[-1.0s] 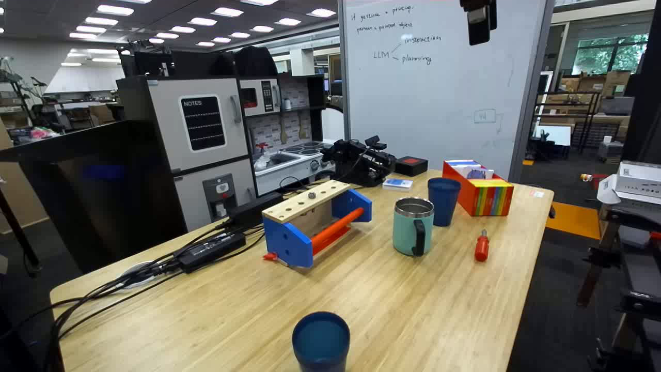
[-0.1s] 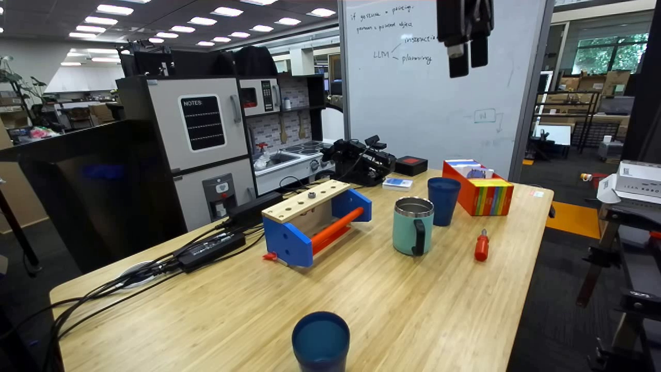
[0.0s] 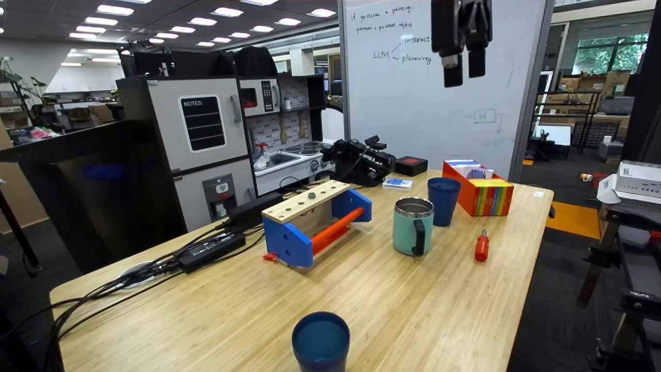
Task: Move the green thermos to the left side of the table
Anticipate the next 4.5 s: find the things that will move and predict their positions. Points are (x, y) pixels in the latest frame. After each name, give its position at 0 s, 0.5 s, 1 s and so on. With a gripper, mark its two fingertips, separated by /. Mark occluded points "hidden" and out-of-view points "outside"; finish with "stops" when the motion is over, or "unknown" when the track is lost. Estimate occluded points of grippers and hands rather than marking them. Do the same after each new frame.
green thermos mug: (413, 226) (413, 226) (413, 226) (413, 226) (413, 226) (413, 226) (413, 226) (411, 224) (406, 228) (393, 234)
gripper: (473, 77)/(453, 86) (468, 141)/(429, 149) (472, 180)/(425, 182) (468, 186)/(422, 187) (463, 199)/(419, 200) (445, 218)/(404, 216) (434, 228)/(399, 225) (419, 232)/(404, 231) (413, 236)/(404, 236) (406, 239)/(396, 241)

